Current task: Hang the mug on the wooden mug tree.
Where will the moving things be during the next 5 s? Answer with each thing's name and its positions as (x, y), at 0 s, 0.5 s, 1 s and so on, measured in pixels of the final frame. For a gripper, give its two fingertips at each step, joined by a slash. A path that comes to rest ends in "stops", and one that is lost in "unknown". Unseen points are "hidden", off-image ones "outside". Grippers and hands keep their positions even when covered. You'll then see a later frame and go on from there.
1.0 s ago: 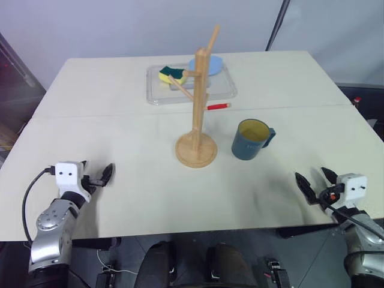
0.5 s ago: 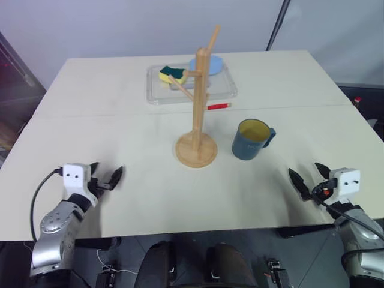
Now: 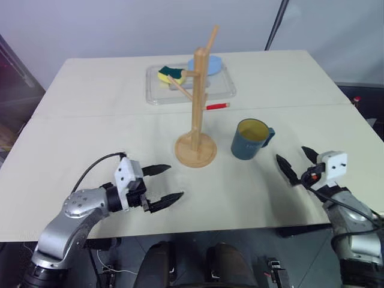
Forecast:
teal mug with yellow interior: (252, 139) (252, 139) (248, 138) (245, 138) (242, 138) (249, 143) (241, 142) (233, 134) (227, 127) (222, 128) (217, 129)
left gripper: (172, 166)/(184, 192) (179, 162)/(191, 190) (178, 161)/(191, 190) (178, 161)/(191, 188) (178, 160)/(191, 187) (175, 159)/(188, 186) (171, 151)/(184, 177) (170, 139)/(184, 166) (169, 132)/(183, 161) (160, 130)/(175, 154) (149, 128)/(167, 148)
right gripper: (276, 154)/(301, 146) (269, 143)/(293, 136) (260, 136)/(283, 124) (254, 136)/(276, 125) (253, 134)/(263, 126) (262, 134)/(266, 129) (252, 123)/(255, 118) (243, 113)/(245, 107) (233, 104)/(236, 98) (241, 103)/(247, 95) (253, 104)/(263, 93)

